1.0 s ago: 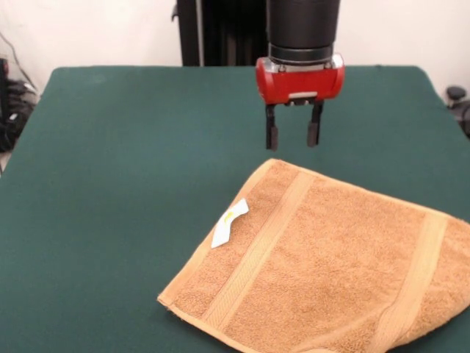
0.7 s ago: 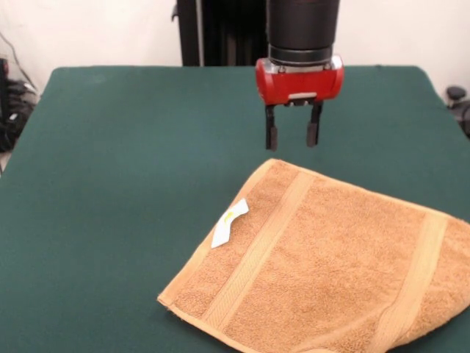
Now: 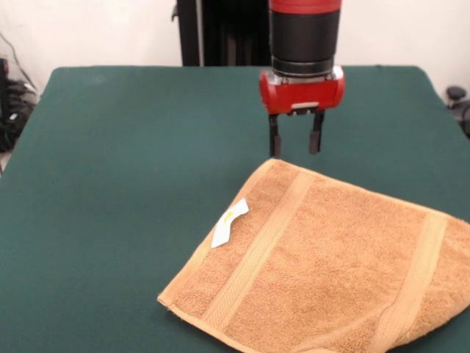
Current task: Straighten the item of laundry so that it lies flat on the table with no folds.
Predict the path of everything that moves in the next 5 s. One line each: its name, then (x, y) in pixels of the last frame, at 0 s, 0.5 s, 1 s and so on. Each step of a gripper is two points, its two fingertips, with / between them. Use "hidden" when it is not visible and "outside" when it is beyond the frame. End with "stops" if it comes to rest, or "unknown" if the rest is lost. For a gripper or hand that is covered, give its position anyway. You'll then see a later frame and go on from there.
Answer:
orange towel: (330, 266) (330, 266) (329, 266) (327, 265) (326, 265) (321, 263) (321, 263) (320, 262) (282, 232) (242, 194) (240, 193)
gripper: (312, 186)/(284, 189) (318, 190)/(292, 194) (312, 195)/(287, 200) (296, 199)/(272, 203) (296, 199)/(271, 204) (275, 205)/(275, 205) (275, 205)/(275, 205) (275, 204)/(275, 204) (236, 184)/(236, 184) (178, 154)/(178, 154) (175, 150)/(175, 150)

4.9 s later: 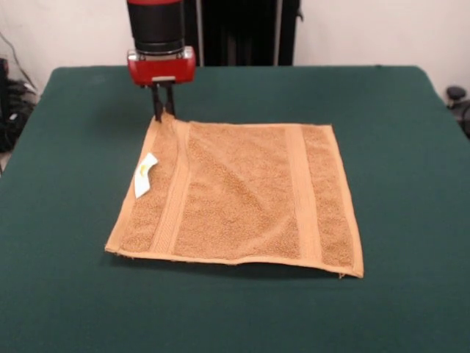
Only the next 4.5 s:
gripper: (175, 150)/(175, 150) (184, 151)/(183, 151) (201, 150)/(178, 153) (203, 150)/(180, 153) (202, 141)/(178, 144) (189, 111)/(163, 111) (205, 107)/(179, 108) (258, 110)/(231, 113) (321, 108)/(292, 112) (367, 105)/(335, 110)

